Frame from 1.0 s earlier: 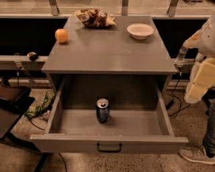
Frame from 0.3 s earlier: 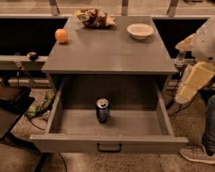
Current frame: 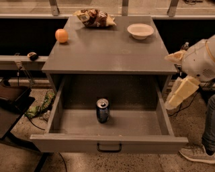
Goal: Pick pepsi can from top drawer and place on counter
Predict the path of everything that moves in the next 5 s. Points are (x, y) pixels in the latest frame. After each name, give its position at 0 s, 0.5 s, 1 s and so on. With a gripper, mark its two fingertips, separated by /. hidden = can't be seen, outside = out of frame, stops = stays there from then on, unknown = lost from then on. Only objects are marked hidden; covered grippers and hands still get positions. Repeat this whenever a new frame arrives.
blue pepsi can: (103, 111) (103, 111) (103, 111) (103, 111) (103, 111) (103, 111) (103, 111) (102, 110) (99, 109) (101, 99) (105, 79)
robot gripper with yellow fingers: (165, 58)/(167, 107) (141, 60)/(139, 103) (128, 62)/(123, 103) (126, 65)/(120, 105) (121, 75)/(113, 112) (116, 82)/(108, 117) (110, 89)/(103, 117) (103, 97)/(97, 116) (97, 98)/(92, 114) (98, 87)/(92, 103) (102, 64)/(94, 85)

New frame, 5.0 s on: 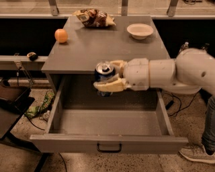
blue pepsi can: (105, 79) (99, 49) (86, 26) (82, 29) (89, 42) stops
robot gripper with yellow fingers: (102, 64)/(94, 85) (97, 35)/(88, 53) (85, 12)/(76, 28) (82, 18)/(73, 31) (88, 32)/(81, 43) (88, 33)/(80, 44) (88, 32)/(81, 45) (90, 31)/(81, 48) (94, 28)/(80, 54) (95, 18)/(83, 48) (113, 6)/(100, 43)

